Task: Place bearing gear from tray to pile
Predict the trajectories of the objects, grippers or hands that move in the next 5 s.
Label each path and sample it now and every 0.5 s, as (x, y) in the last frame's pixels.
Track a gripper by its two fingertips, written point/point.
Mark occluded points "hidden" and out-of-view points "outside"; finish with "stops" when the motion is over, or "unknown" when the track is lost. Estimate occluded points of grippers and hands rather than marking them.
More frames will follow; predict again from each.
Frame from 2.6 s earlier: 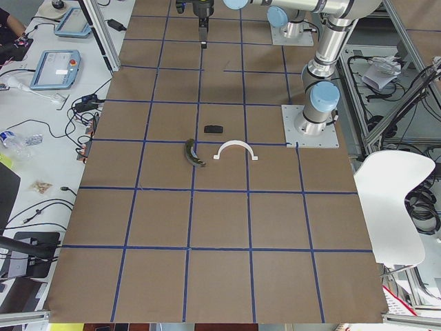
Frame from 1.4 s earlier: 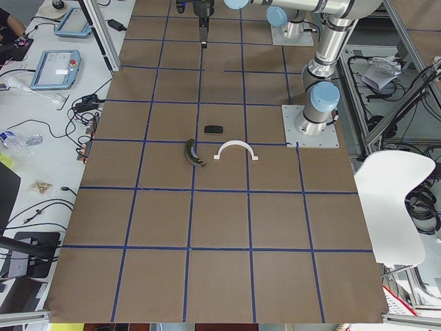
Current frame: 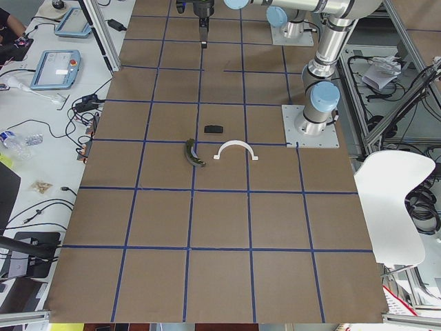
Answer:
small black bearing gear: hidden hidden hidden hidden hidden (186, 34) (192, 51) (195, 60) (196, 68) stops
robot's left gripper: (204, 49)/(205, 34) (204, 49)/(205, 34) (204, 49)/(205, 34) (204, 49)/(205, 34) (204, 49)/(205, 34) (204, 49)/(205, 34) (204, 49)/(205, 35) (204, 49)/(205, 35) (204, 49)/(205, 35) (199, 57)/(198, 43) (189, 61)/(189, 47)
robot's right gripper: outside outside outside outside (184, 4)/(184, 1) (186, 30)/(187, 28) (193, 51)/(194, 49) (198, 67)/(200, 64) (194, 67)/(198, 59) (185, 39)/(188, 30) (189, 7)/outside

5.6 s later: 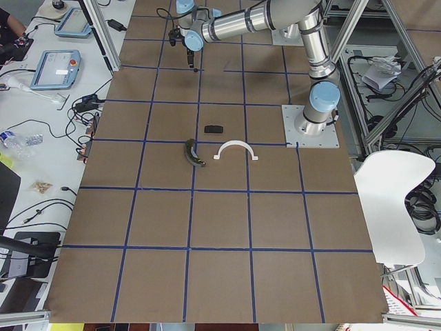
small black bearing gear: (196, 70) (195, 70) (195, 70) (193, 69) (187, 72) (184, 93) (186, 116) (194, 131) (201, 136) (204, 138) (204, 138)
robot's left gripper: (192, 67)/(192, 55) (195, 73)/(196, 61) (196, 73)/(196, 64) (195, 70)/(195, 67) (186, 71)/(187, 68) (182, 90)/(183, 87) (186, 121)/(188, 117) (199, 135)/(200, 131) (203, 139)/(205, 134) (196, 139)/(200, 123) (184, 119)/(188, 104)
robot's right gripper: outside outside outside outside outside outside outside outside outside (196, 0)/outside (198, 21)/(199, 18)

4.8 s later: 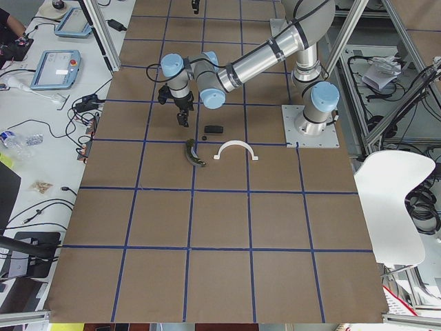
small black bearing gear: (196, 12) (199, 33) (202, 54) (205, 68) (205, 71) stops
robot's left gripper: (188, 128)/(193, 113) (181, 100)/(184, 86) (191, 68)/(194, 53) (201, 56)/(205, 41) (208, 56)/(211, 42) (206, 58)/(209, 44) (197, 63)/(199, 50) (199, 67)/(200, 55) (201, 73)/(202, 62) (203, 74)/(204, 64) (206, 74)/(206, 65)
robot's right gripper: (197, 11)/(197, 8) (200, 37)/(202, 34) (203, 56)/(204, 54) (206, 67)/(208, 64) (200, 63)/(203, 56) (195, 32)/(196, 23) (199, 1)/outside outside stops

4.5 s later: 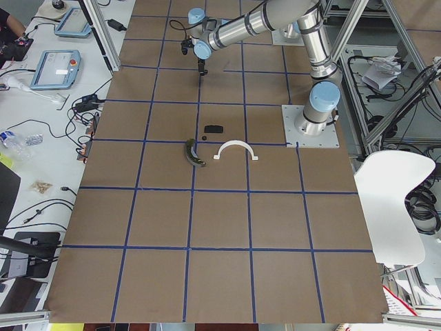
small black bearing gear: (205, 71) (206, 72) (206, 73) (204, 71) (204, 75) (206, 87) (211, 113) (213, 126) (214, 133) (215, 137) (215, 137)
robot's left gripper: (203, 74)/(204, 64) (206, 74)/(206, 66) (207, 75)/(207, 67) (206, 72)/(206, 70) (202, 73)/(202, 70) (207, 88)/(207, 85) (213, 115)/(213, 111) (215, 137)/(216, 133) (217, 140)/(217, 136) (216, 142)/(218, 132) (205, 126)/(208, 110)

